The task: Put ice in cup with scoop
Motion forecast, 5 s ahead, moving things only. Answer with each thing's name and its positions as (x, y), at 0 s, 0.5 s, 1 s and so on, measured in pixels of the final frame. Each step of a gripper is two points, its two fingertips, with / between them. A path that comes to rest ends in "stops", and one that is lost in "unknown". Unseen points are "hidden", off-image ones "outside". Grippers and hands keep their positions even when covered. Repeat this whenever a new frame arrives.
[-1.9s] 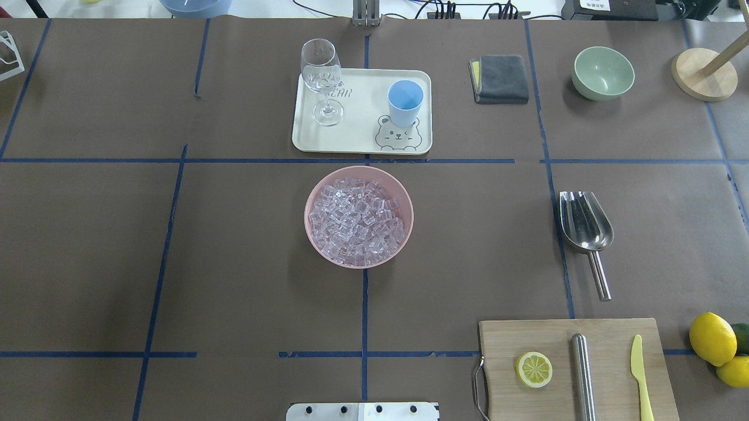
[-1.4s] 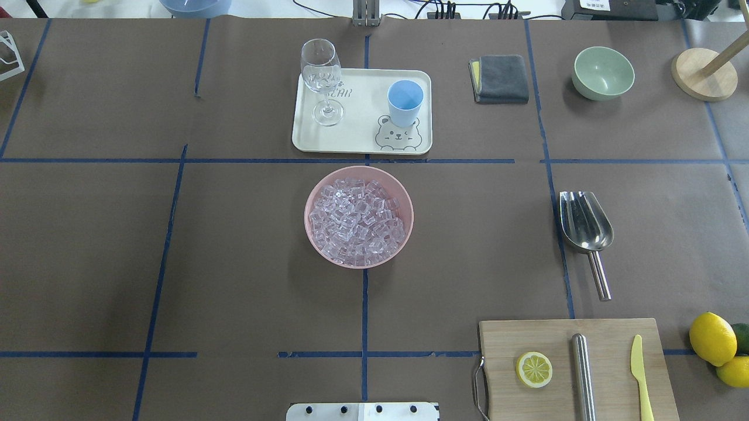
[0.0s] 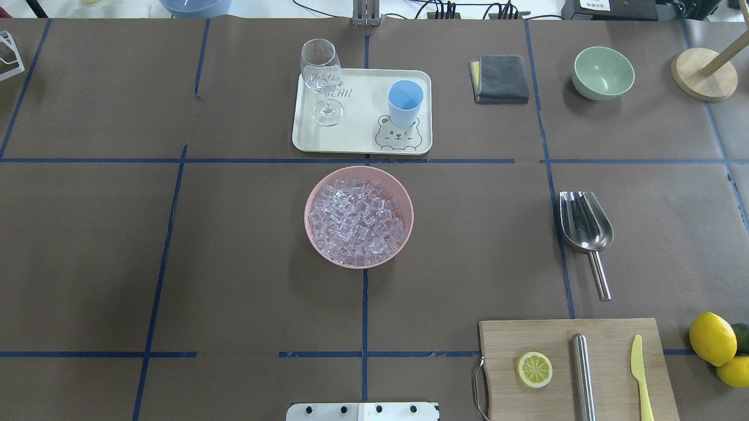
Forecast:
robot's left gripper: outside outside outside outside (44, 115)/(59, 156) (142, 157)/(148, 199) (235, 188)/(237, 230) (293, 214)/(294, 256) (306, 214)/(307, 256) stops
robot's right gripper: outside outside outside outside outside outside (714, 172)/outside (669, 183)/(715, 178) (635, 189)/(681, 187) (612, 203)/(659, 202) (596, 234)/(644, 235)

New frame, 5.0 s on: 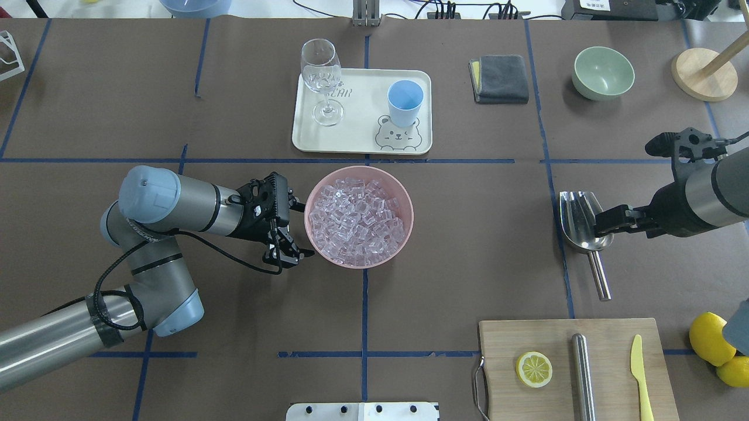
metal scoop: (588, 234) (588, 234) (588, 234) (586, 234) (585, 234) (586, 223) (573, 200) (538, 176) (489, 181) (463, 195) hidden
robot's right gripper: (596, 233)/(644, 233) (586, 261)/(633, 262) (581, 275)/(624, 276) (578, 282)/(617, 282) (586, 290)/(602, 290) (594, 283)/(605, 282) (596, 260)/(606, 256) (588, 227)/(595, 218) (557, 225)/(564, 214) (525, 237)/(532, 225) (482, 248)/(489, 236)

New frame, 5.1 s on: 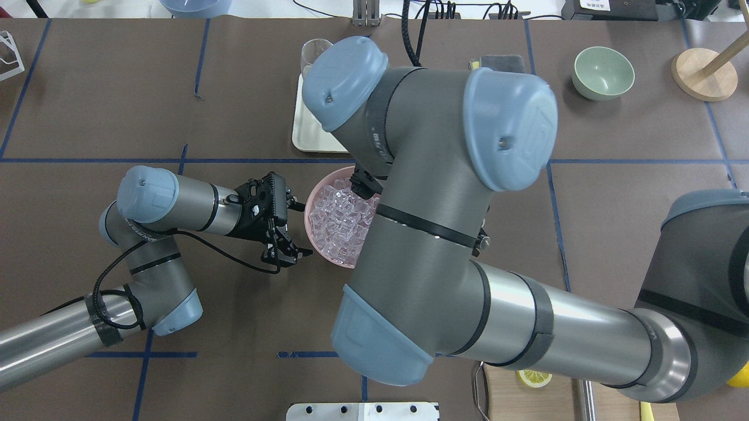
metal scoop: hidden hidden hidden hidden hidden (376, 231) (371, 228) (366, 221) (362, 207) (379, 182) (402, 150)
clear ice cubes: (348, 216) hidden hidden hidden hidden (348, 219) (345, 215) (344, 204) (338, 185) (356, 160) (384, 129)
robot's right gripper: (474, 252)/(481, 240) (457, 262)/(463, 250) (449, 261)/(456, 249) (433, 256)/(439, 245) (425, 253)/(431, 243) (439, 257)/(444, 247) (434, 256)/(439, 246) (425, 252)/(431, 243) (417, 247)/(425, 237) (417, 236)/(425, 228) (430, 213)/(440, 208)

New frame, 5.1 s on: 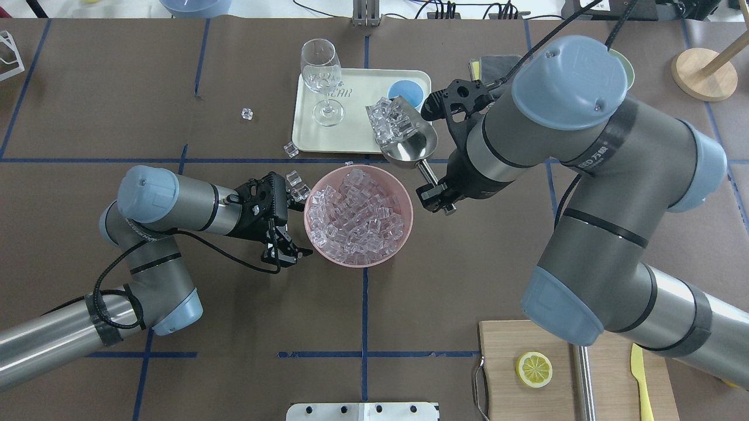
metal scoop: (408, 141) (436, 132) (433, 118) (429, 107) (436, 103) (444, 99) (446, 97) (445, 97) (447, 98) (469, 108) (516, 132)
clear ice cubes: (392, 120) (424, 111) (423, 102) (421, 96) (427, 96) (421, 97) (409, 96) stops
robot's right gripper: (433, 207)/(443, 203) (455, 192)/(467, 189) (459, 177)/(471, 173) (459, 153)/(469, 148) (477, 146)/(487, 139) (494, 143)/(503, 135) (497, 140)/(506, 132) (495, 140)/(504, 131) (494, 140)/(503, 132) (502, 150)/(512, 143) (540, 185)/(552, 181)

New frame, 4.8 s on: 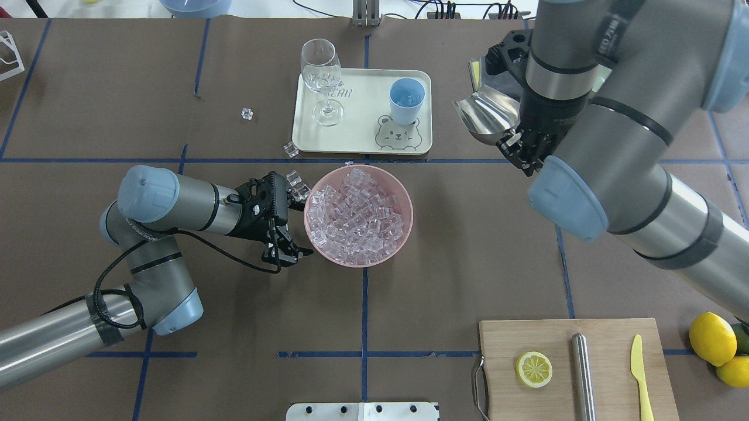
metal scoop: (497, 123) (557, 150) (578, 182) (584, 216) (589, 233) (583, 239) stops
robot's left gripper: (308, 212)/(311, 253) (308, 212)/(311, 252) (308, 211)/(311, 252) (308, 212)/(311, 252) (308, 211)/(311, 252) (308, 212)/(311, 252) (308, 212)/(311, 252) (302, 205)/(306, 246) (268, 175)/(274, 214) (190, 127)/(200, 166) (35, 67)/(54, 103)
robot's right gripper: (527, 173)/(539, 168) (573, 208)/(586, 206) (587, 241)/(599, 241) (586, 273)/(598, 274) (589, 290)/(600, 291) (581, 296)/(595, 296) (575, 279)/(616, 280) (638, 229)/(682, 223) (747, 200)/outside outside outside

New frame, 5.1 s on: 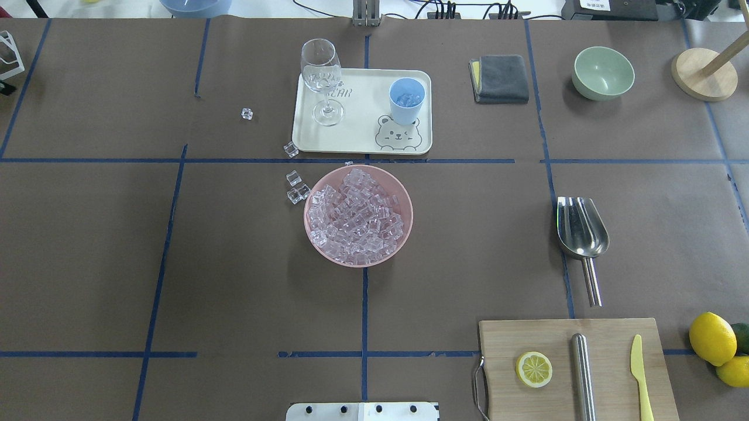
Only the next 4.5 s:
robot's left gripper: outside/(13, 93) outside outside outside outside outside stops

